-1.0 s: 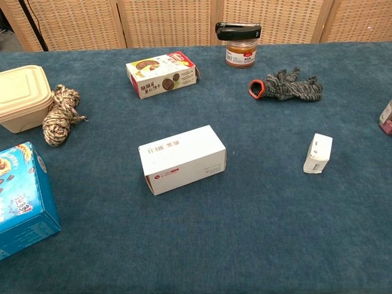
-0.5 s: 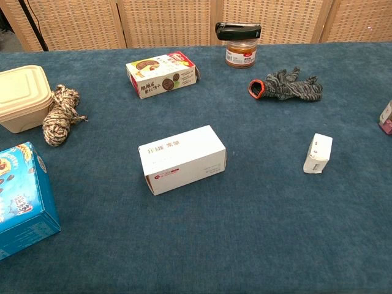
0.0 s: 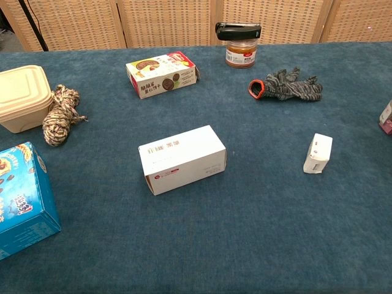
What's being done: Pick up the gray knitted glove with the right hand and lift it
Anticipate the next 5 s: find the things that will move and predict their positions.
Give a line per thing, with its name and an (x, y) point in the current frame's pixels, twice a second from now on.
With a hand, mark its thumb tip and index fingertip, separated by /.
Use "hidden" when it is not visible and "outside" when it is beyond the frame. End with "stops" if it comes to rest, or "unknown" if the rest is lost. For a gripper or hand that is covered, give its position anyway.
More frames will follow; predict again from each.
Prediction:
gray knitted glove with orange cuff: (287, 88) (287, 88) (287, 88) (287, 88) (286, 88) (281, 88) (260, 86) (225, 83) (190, 83) (187, 89) (182, 92)
right robot hand: outside (336, 72)/(310, 15) (301, 92)/(276, 47) (298, 98)/(273, 61) (289, 98)/(277, 73) (279, 93)/(272, 74) (259, 89)/(253, 69) (225, 86)/(220, 62) (188, 85)/(186, 61) (182, 90)/(182, 66) (176, 91)/(176, 67)
left robot hand: outside outside outside outside outside outside outside (2, 138)/(40, 55) (17, 151)/(93, 64) (51, 159)/(130, 79) (74, 166)/(153, 84)

